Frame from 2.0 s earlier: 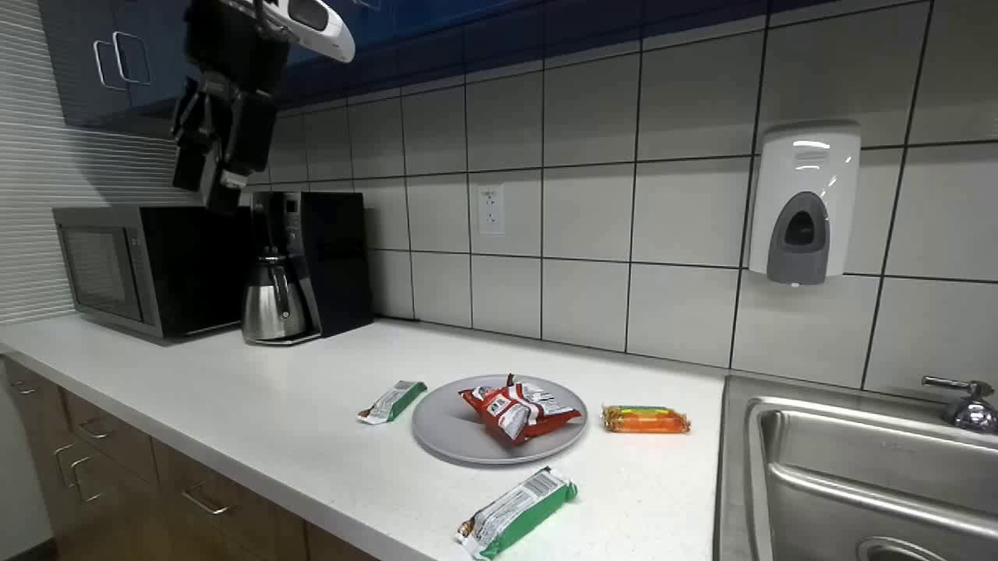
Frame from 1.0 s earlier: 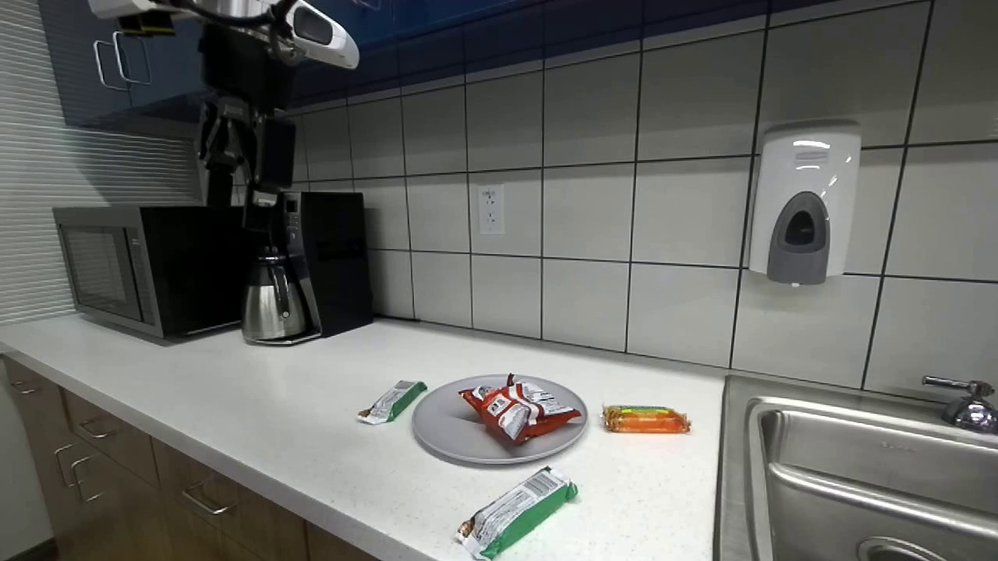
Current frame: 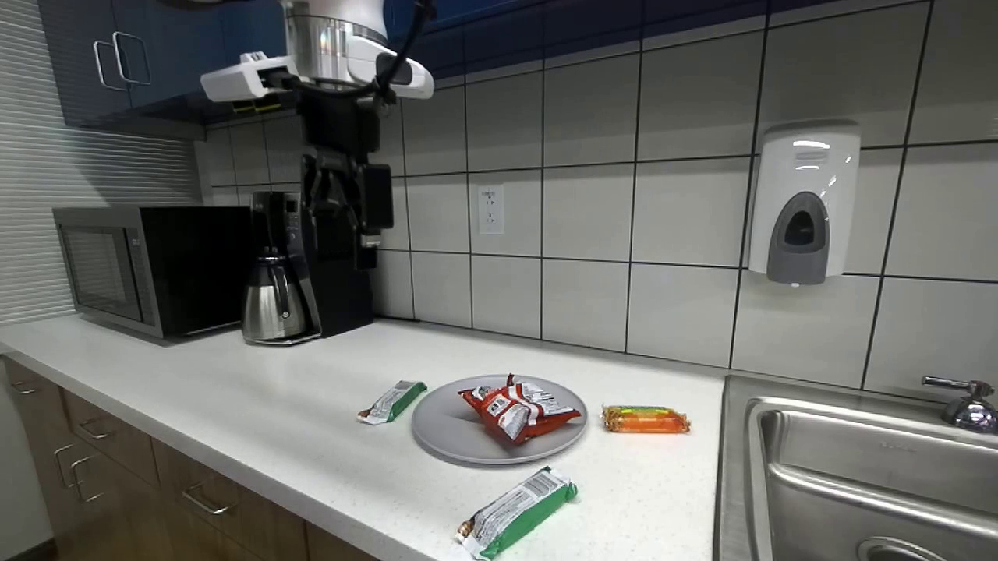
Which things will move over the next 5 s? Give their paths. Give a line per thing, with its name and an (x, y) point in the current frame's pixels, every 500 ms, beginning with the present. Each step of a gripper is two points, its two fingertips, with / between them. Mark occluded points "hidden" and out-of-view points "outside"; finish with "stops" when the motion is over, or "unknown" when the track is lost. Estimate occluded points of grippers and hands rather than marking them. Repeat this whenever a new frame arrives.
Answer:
red chip bag: (518, 411) (518, 411) (518, 411) (518, 411) (518, 411) (518, 411) (518, 412) (518, 413) (518, 414) (516, 402) (513, 385)
gripper: (369, 266)/(328, 250) (416, 291)/(373, 274) (460, 311)/(415, 294) (490, 332)/(446, 313) (513, 357)/(469, 338) (531, 374)/(487, 354) (539, 386)/(496, 366) (541, 394)/(498, 374) (526, 401)/(506, 391) (514, 396)/(514, 396) (511, 378)/(511, 377)

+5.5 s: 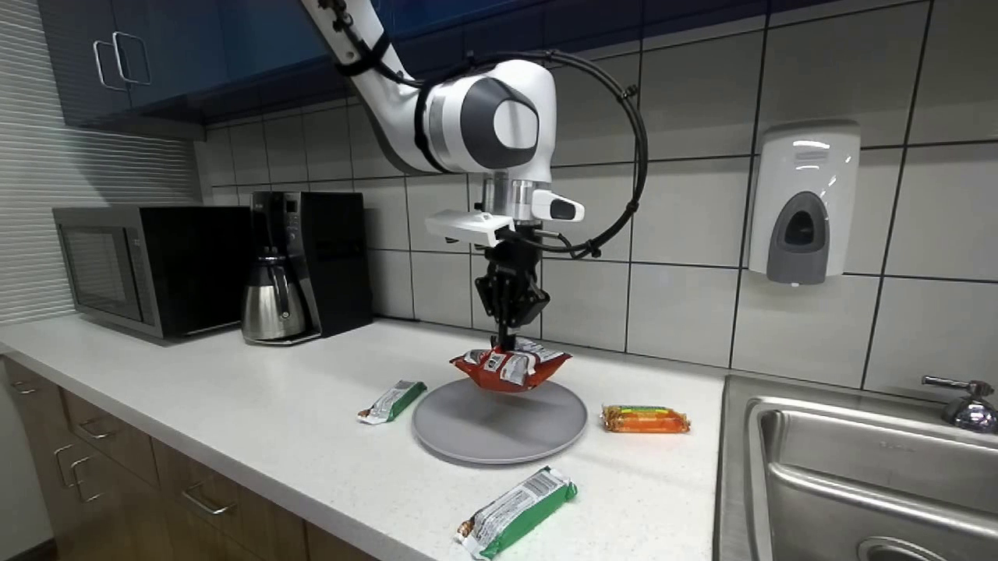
red chip bag: (510, 366) (520, 366) (555, 379) (609, 402) (654, 442) (672, 470) (672, 488) (671, 514) stops
gripper: (507, 350)/(507, 350) (515, 348)/(514, 348) (550, 360)/(550, 360) (602, 378)/(601, 378) (643, 415)/(642, 415) (660, 443)/(659, 442) (660, 463)/(659, 463) (665, 472)/(650, 462) (666, 442)/(618, 412) (652, 414)/(596, 381) (651, 416)/(595, 382)

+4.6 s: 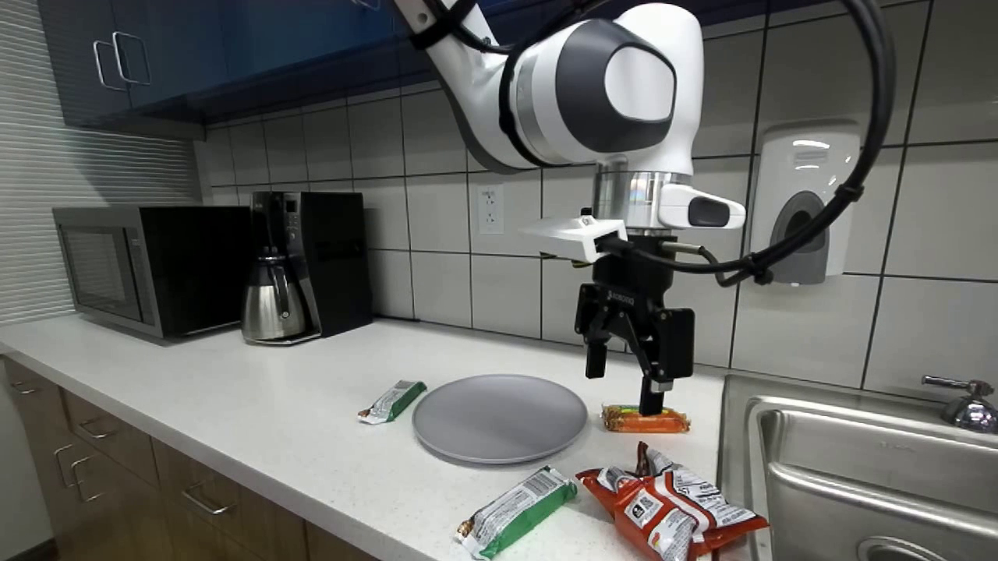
orange snack bar: (646, 419) (646, 419) (646, 419) (646, 419) (646, 419) (646, 419) (646, 419) (645, 417) (643, 415) (635, 409) (616, 401)
gripper: (651, 414)/(595, 381) (651, 419)/(595, 385) (657, 430)/(605, 397) (653, 434)/(609, 401) (664, 428)/(627, 397) (662, 426)/(631, 395) (660, 428)/(633, 399) (656, 435)/(639, 415) (656, 432)/(644, 418) (652, 421)/(640, 408) (627, 416)/(614, 403)

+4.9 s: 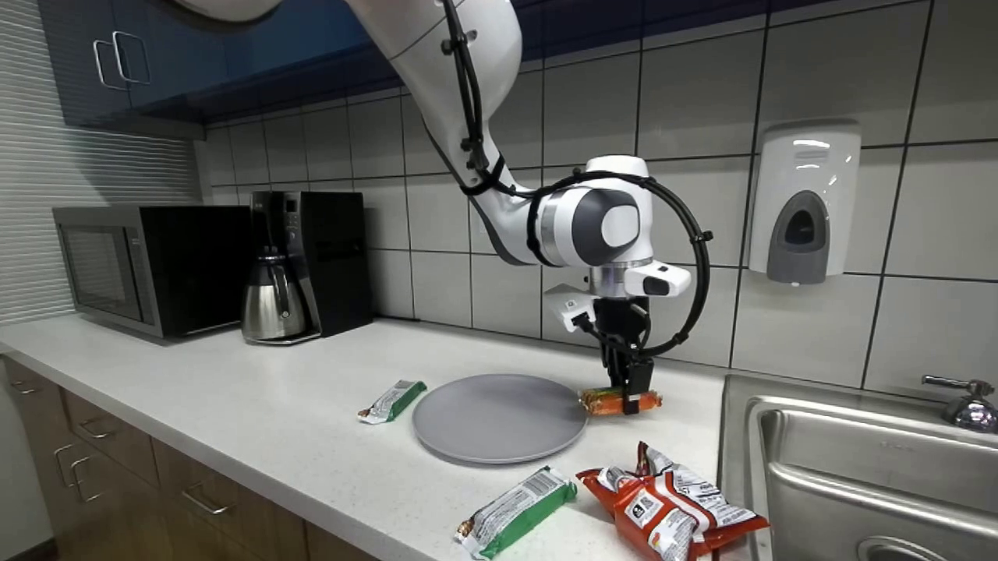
orange snack bar: (621, 400) (587, 406) (557, 410) (545, 414) (535, 416) stops
gripper: (632, 415)/(619, 403) (595, 420)/(582, 408) (571, 421)/(557, 410) (559, 426)/(544, 415) (549, 427)/(533, 417) (560, 427)/(529, 406) (571, 418)/(533, 396) (568, 422)/(526, 400) (559, 451)/(512, 427) (554, 464)/(506, 438) (556, 477)/(509, 444)

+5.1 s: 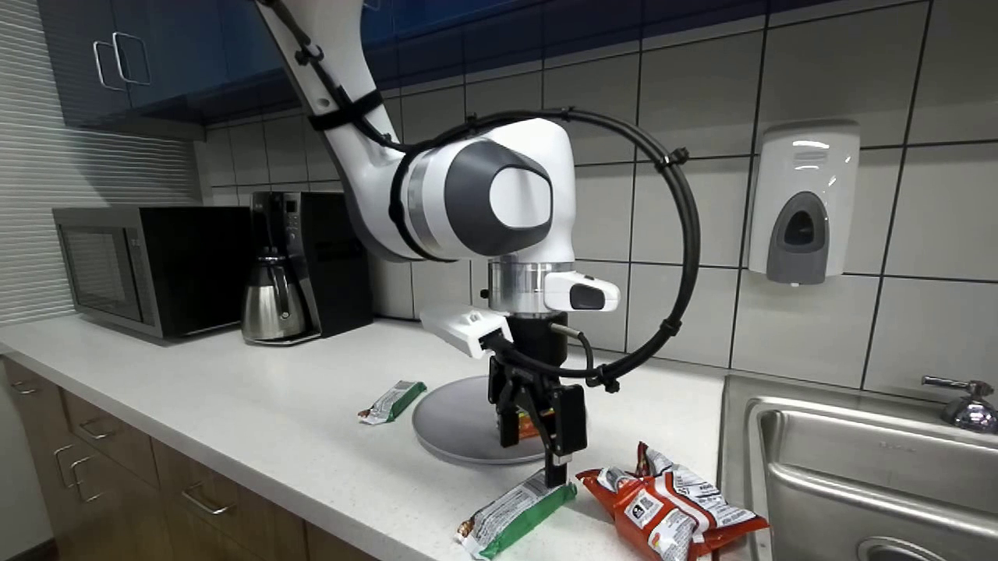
green and white snack bar: (516, 513) (516, 513) (516, 513) (519, 509) (526, 499) (534, 490) (545, 462) (554, 426) (556, 399) (555, 381) (550, 371)
gripper: (556, 482)/(509, 448) (550, 502)/(503, 462) (554, 517)/(506, 475) (556, 535)/(511, 496) (547, 521)/(526, 503) (558, 502)/(536, 486) (568, 468)/(546, 455) (577, 428)/(554, 418) (578, 398)/(556, 390) (575, 384)/(555, 377) (569, 375)/(550, 368)

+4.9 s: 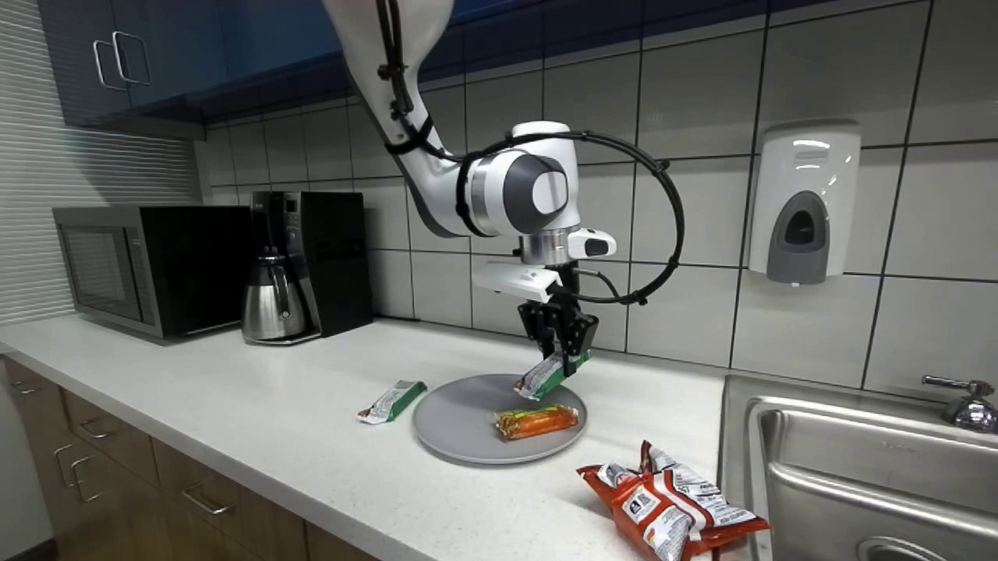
green and white snack bar: (552, 371) (538, 370) (519, 370) (507, 377) (507, 386) (514, 396) stops
gripper: (570, 375)/(551, 369) (559, 374)/(541, 368) (534, 373)/(517, 368) (523, 380)/(507, 374) (523, 390)/(508, 383) (536, 390)/(510, 378) (543, 385)/(508, 370) (543, 384)/(508, 369) (543, 384)/(508, 369) (545, 380)/(509, 366) (529, 366)/(493, 355)

